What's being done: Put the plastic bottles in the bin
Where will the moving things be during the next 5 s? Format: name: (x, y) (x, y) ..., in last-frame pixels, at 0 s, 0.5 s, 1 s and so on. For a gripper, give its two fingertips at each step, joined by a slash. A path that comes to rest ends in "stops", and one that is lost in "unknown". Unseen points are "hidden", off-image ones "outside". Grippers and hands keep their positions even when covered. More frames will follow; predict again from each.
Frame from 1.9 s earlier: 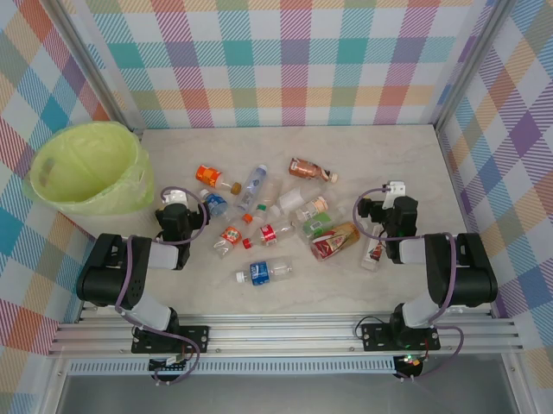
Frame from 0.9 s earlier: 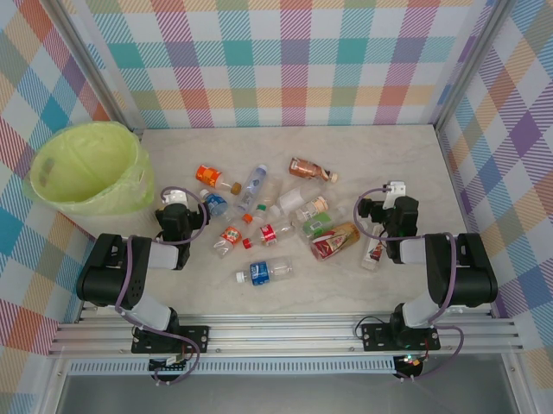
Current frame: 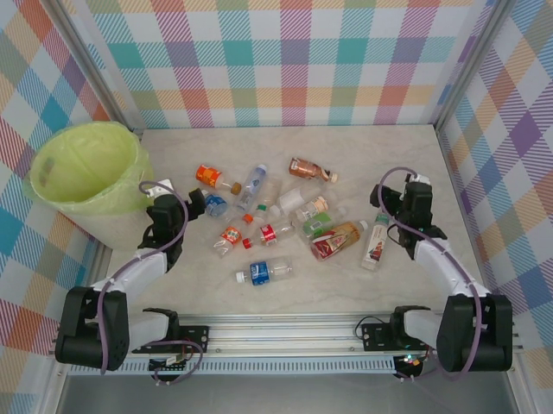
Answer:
white-label bottle with green neck: (375, 243) (375, 243) (376, 242) (384, 230) (360, 193) (331, 186) (301, 179) (289, 182) (281, 193) (246, 169) (156, 118)
robot's left gripper: (164, 202)/(194, 192) (179, 206)/(203, 192) (197, 210)/(217, 194) (219, 198)/(240, 186) (253, 186)/(273, 178) (267, 168)/(287, 159) (263, 168)/(282, 161) (274, 155)/(291, 153) (277, 161)/(287, 160) (237, 134)/(250, 134) (106, 80)/(124, 73)
robot's right gripper: (380, 189)/(409, 200) (371, 234)/(393, 248) (365, 253)/(384, 264) (370, 244)/(385, 252) (344, 215)/(355, 218) (298, 206)/(306, 202) (293, 207)/(302, 203) (286, 210)/(295, 205) (288, 214)/(304, 203) (319, 189)/(349, 185) (332, 186)/(363, 187)

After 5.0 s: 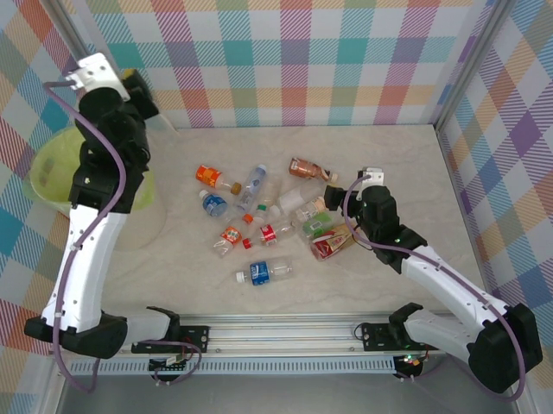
bin with green liner: (97, 183) (97, 183) (107, 183) (113, 184) stops
white-label bottle with green neck: (156, 118) (114, 131) (105, 149) (112, 177) hidden hidden hidden hidden hidden hidden hidden
gold and red label bottle: (337, 240) (337, 240) (337, 240) (337, 240) (337, 240) (337, 240) (337, 239) (336, 236) (323, 214) (297, 202) (296, 201)
robot's left gripper: (109, 81)/(127, 73) (36, 117)/(49, 105) (89, 154)/(98, 143) (96, 158)/(113, 137) (111, 132)/(133, 107) (194, 128)/(218, 117) (205, 143)/(229, 135) (204, 145)/(229, 138) (225, 152)/(247, 144) (282, 169)/(301, 166) (294, 174)/(300, 173)
robot's right gripper: (332, 186)/(363, 187) (335, 185)/(366, 187) (337, 187)/(368, 189) (338, 191)/(370, 194) (347, 200)/(377, 209) (335, 223)/(360, 240) (319, 237)/(342, 256) (321, 246)/(339, 261) (315, 227)/(331, 230) (290, 229)/(303, 222) (289, 228)/(302, 221)

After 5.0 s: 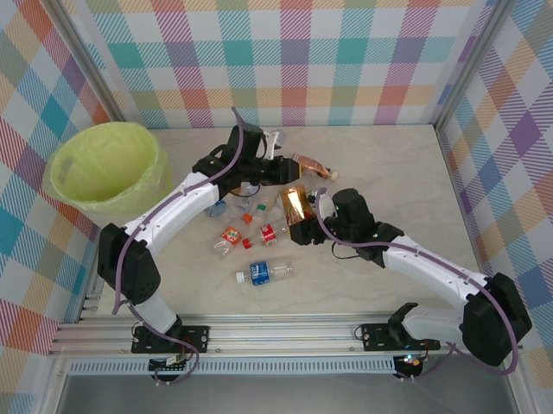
gold and red label bottle: (296, 201) (294, 192) (249, 161) (172, 131) hidden hidden hidden hidden hidden hidden hidden
robot's left gripper: (294, 174)/(300, 173) (293, 166)/(301, 166) (243, 130)/(253, 130) (150, 91)/(163, 89) (65, 125)/(75, 116) (94, 166)/(102, 157) (89, 168)/(117, 140) (133, 133)/(169, 117) (186, 140)/(217, 133) (193, 164)/(223, 159) (190, 168)/(220, 162)
robot's right gripper: (289, 228)/(302, 221) (283, 220)/(305, 209) (308, 208)/(336, 205) (317, 205)/(346, 206) (316, 206)/(346, 207) (316, 207)/(346, 208) (315, 209)/(344, 209) (309, 217)/(337, 211) (285, 245)/(302, 224) (273, 278)/(275, 251) (279, 284)/(276, 263)

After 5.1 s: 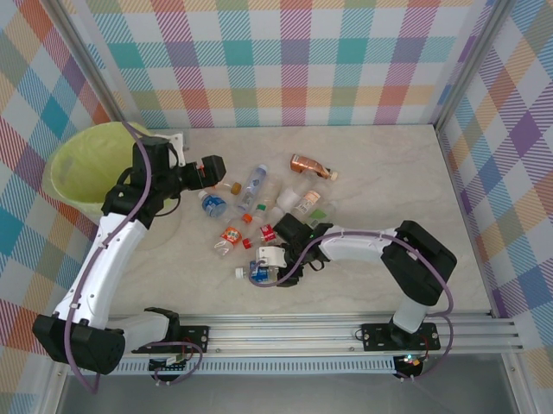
clear bottle with dark blue label: (265, 272) (262, 247) (268, 216) (267, 201) (265, 197) (259, 194) (228, 177) (166, 145) hidden hidden hidden
robot's left gripper: (190, 170)/(221, 164) (199, 171)/(227, 164) (229, 171)/(251, 166) (245, 175)/(263, 173) (256, 170)/(262, 169) (252, 167)/(258, 166) (227, 146)/(235, 144) (133, 110)/(144, 105) (78, 124)/(89, 117) (78, 169)/(87, 162) (85, 169)/(118, 146)
robot's right gripper: (277, 281)/(276, 263) (269, 259)/(273, 240) (267, 230)/(278, 218) (261, 217)/(273, 205) (259, 216)/(271, 204) (256, 217)/(277, 197) (271, 200)/(298, 185) (276, 200)/(305, 185) (278, 199)/(307, 186) stops

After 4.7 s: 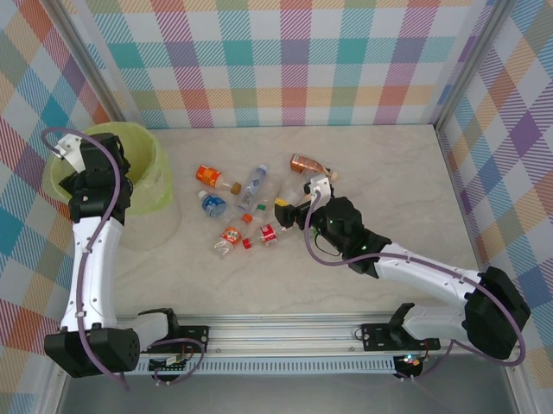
clear bottle with orange cap: (231, 236) (231, 236) (231, 236) (232, 237) (234, 237) (235, 235) (236, 228) (235, 203) (206, 147) (157, 126) (109, 140)
robot's left gripper: (72, 178)/(100, 156) (93, 162)/(127, 139) (173, 150)/(211, 147) (214, 224)/(244, 226) (221, 239)/(243, 240) (225, 239)/(243, 242) (228, 237)/(244, 240) (231, 210)/(247, 211) (209, 148)/(226, 147) (132, 133)/(150, 126) (101, 153)/(114, 140)
robot's right gripper: (278, 199)/(307, 186) (281, 198)/(311, 189) (286, 197)/(317, 189) (292, 195)/(323, 191) (292, 198)/(323, 194) stops

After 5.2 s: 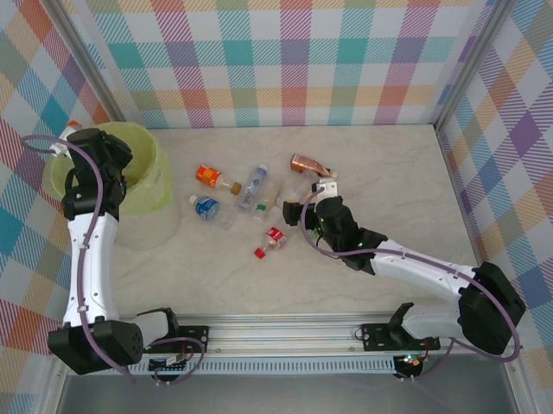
clear bottle with orange cap: (93, 145) hidden hidden hidden hidden hidden (131, 186) stops
clear bottle with light blue label: (213, 211) (213, 211) (213, 211) (213, 211) (213, 211) (213, 211) (213, 211) hidden (225, 201) (223, 202) (221, 185)
orange-label bottle with gold cap: (217, 179) (217, 179) (217, 179) (217, 179) (217, 179) (217, 179) (217, 179) (218, 179) (219, 177) (233, 170) (245, 169)
robot's left gripper: (101, 158)/(112, 144) (111, 159)/(125, 133) (135, 145)/(158, 121) (180, 144)/(211, 129) (216, 186)/(246, 175) (204, 218)/(228, 199) (200, 221)/(221, 200) (202, 218)/(221, 199) (207, 210)/(226, 198) (210, 209)/(228, 202) (211, 194)/(229, 187)
robot's right gripper: (289, 201)/(320, 197) (289, 201)/(320, 197) (288, 202)/(318, 198) (279, 207)/(307, 197) (266, 211)/(290, 194) (266, 211)/(290, 194) (268, 213)/(293, 196) stops

